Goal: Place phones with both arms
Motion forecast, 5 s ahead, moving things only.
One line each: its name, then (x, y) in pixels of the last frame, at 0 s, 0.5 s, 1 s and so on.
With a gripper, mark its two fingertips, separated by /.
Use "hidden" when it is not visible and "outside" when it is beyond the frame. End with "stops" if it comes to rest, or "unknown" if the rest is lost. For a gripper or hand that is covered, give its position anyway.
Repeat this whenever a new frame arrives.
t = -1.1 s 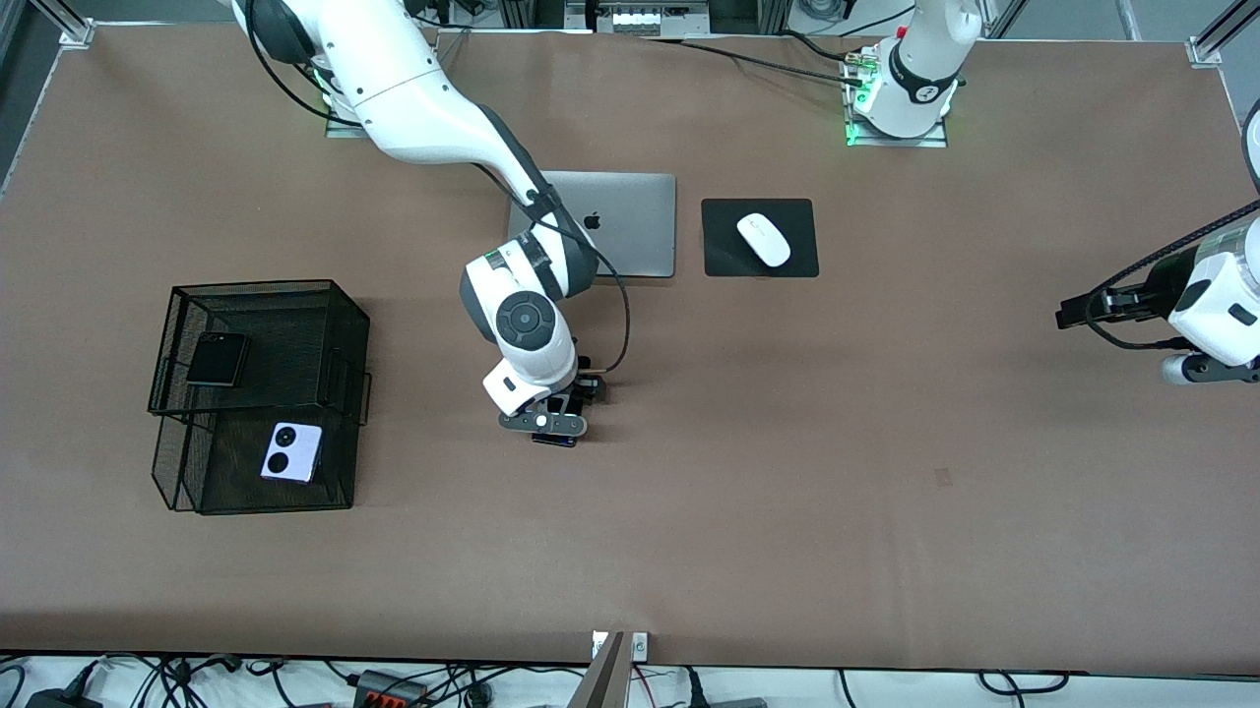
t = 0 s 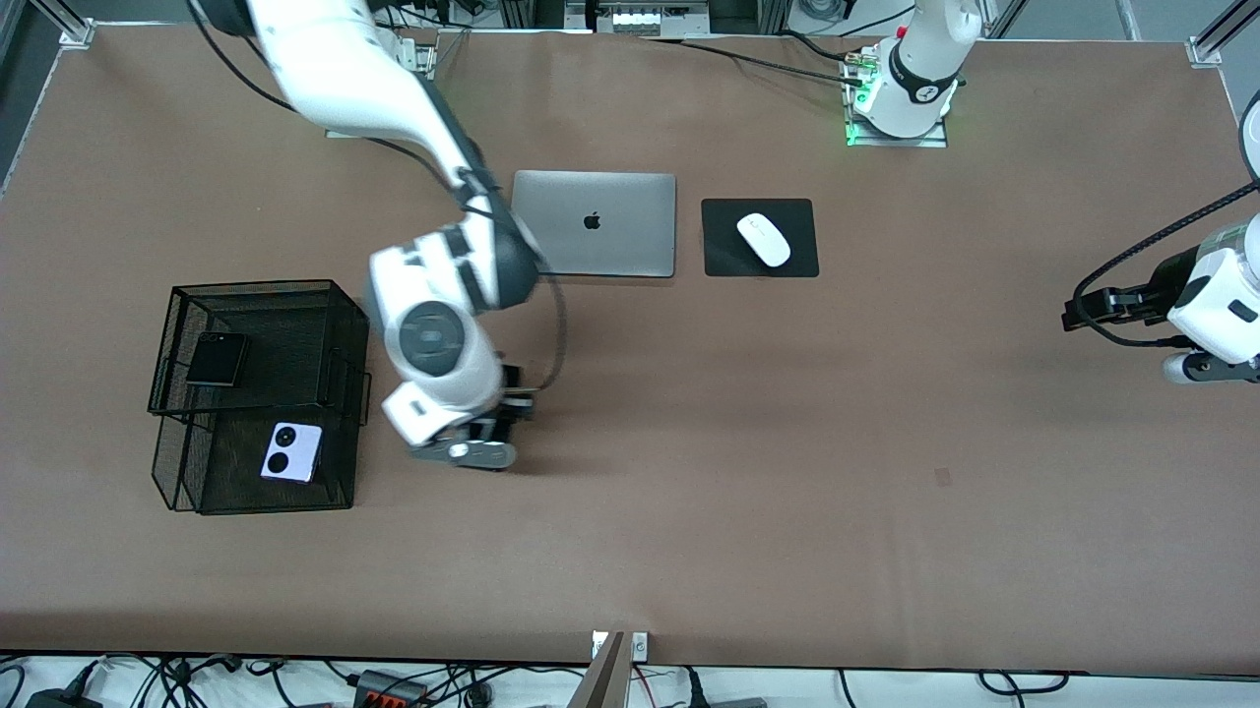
black phone: (508, 399) (351, 361) (287, 346) stops
robot's right gripper: (461, 412)/(509, 417) (298, 376)/(351, 374) (247, 339)/(295, 337) (251, 345)/(298, 343) (260, 353)/(306, 351) (248, 364)/(306, 361) (190, 373)/(256, 369) (131, 365)/(204, 364) (107, 356)/(182, 355) (66, 332)/(142, 333) (108, 298)/(181, 297)

